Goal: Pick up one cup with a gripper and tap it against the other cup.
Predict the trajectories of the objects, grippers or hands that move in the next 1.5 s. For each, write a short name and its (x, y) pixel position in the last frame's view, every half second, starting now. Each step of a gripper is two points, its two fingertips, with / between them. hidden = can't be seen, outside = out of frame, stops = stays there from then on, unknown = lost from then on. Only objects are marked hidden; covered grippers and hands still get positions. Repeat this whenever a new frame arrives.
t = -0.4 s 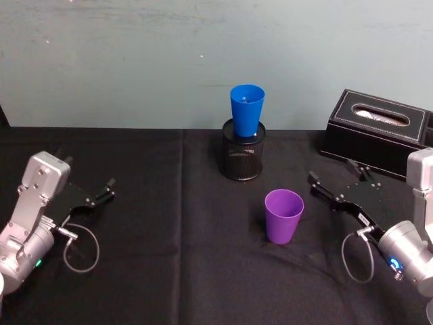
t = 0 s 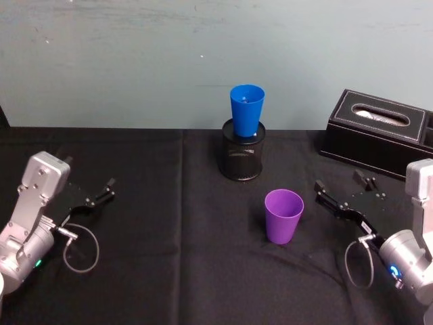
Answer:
robot's right gripper: (317, 187)/(354, 176) (317, 195)/(353, 185) stops

